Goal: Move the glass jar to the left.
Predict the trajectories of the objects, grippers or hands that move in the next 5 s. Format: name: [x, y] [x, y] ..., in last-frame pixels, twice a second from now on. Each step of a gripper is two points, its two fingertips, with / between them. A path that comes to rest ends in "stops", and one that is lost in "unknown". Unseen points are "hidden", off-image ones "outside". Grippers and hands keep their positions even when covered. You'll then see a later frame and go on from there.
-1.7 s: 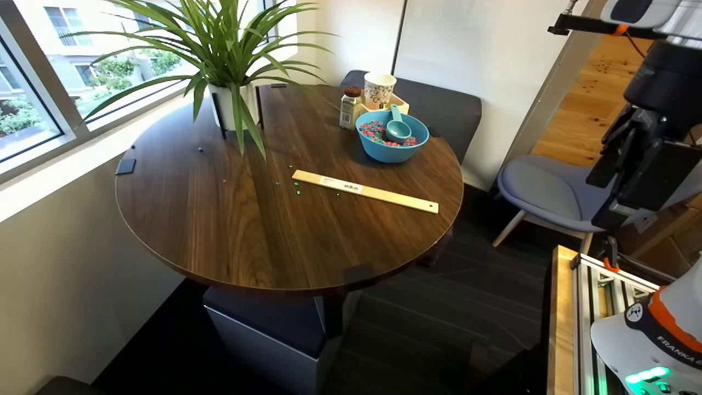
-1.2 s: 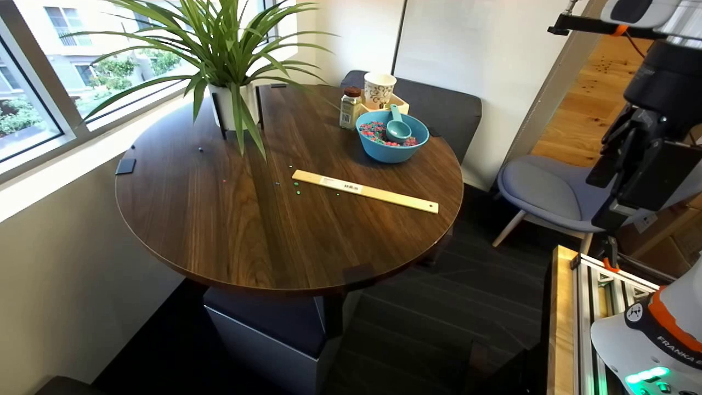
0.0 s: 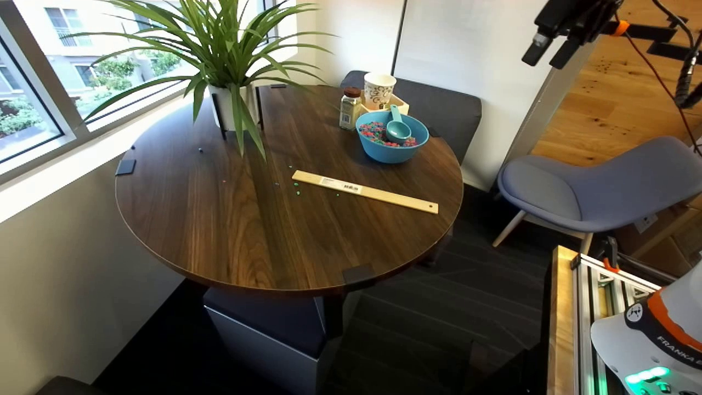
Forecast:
gripper: [552, 65]/[526, 63] [547, 60]/[520, 56] [502, 76]/[471, 66] [493, 78]/[462, 68] [462, 56]/[433, 48] [413, 63]/[388, 66] [395, 69]/[372, 76] [391, 68]/[369, 77] [371, 73]/[351, 83] [358, 86]/[337, 95] [357, 95]/[338, 103]

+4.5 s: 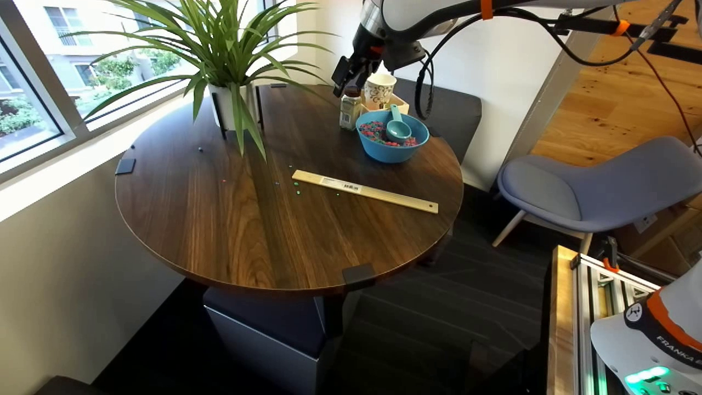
glass spice jar with brown lid: [350, 109] [350, 109] [350, 109] [349, 104] [346, 99] [334, 91] [322, 90] [310, 108] [297, 127] [278, 160] [258, 187]
gripper: [358, 86]/[337, 95] [357, 95]/[339, 103] [360, 98]/[344, 105] [357, 98]/[347, 104] [354, 84]/[343, 89] [347, 62]/[336, 68] [324, 73]/[316, 81] [298, 108]/[297, 121] [296, 109]/[296, 123] [282, 144]/[285, 160] [259, 167]/[262, 185]

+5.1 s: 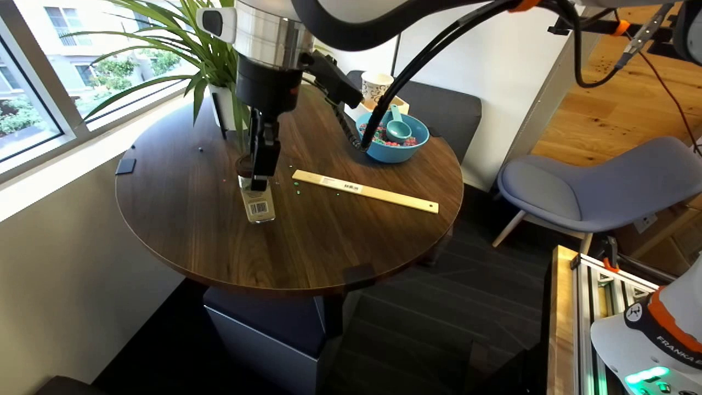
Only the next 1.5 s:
glass spice jar with brown lid: [256, 190] [240, 197] [238, 203] [239, 206]
gripper: [256, 170]/[259, 188] [240, 179]/[242, 196] [240, 185]/[241, 202] [238, 174]/[242, 203]

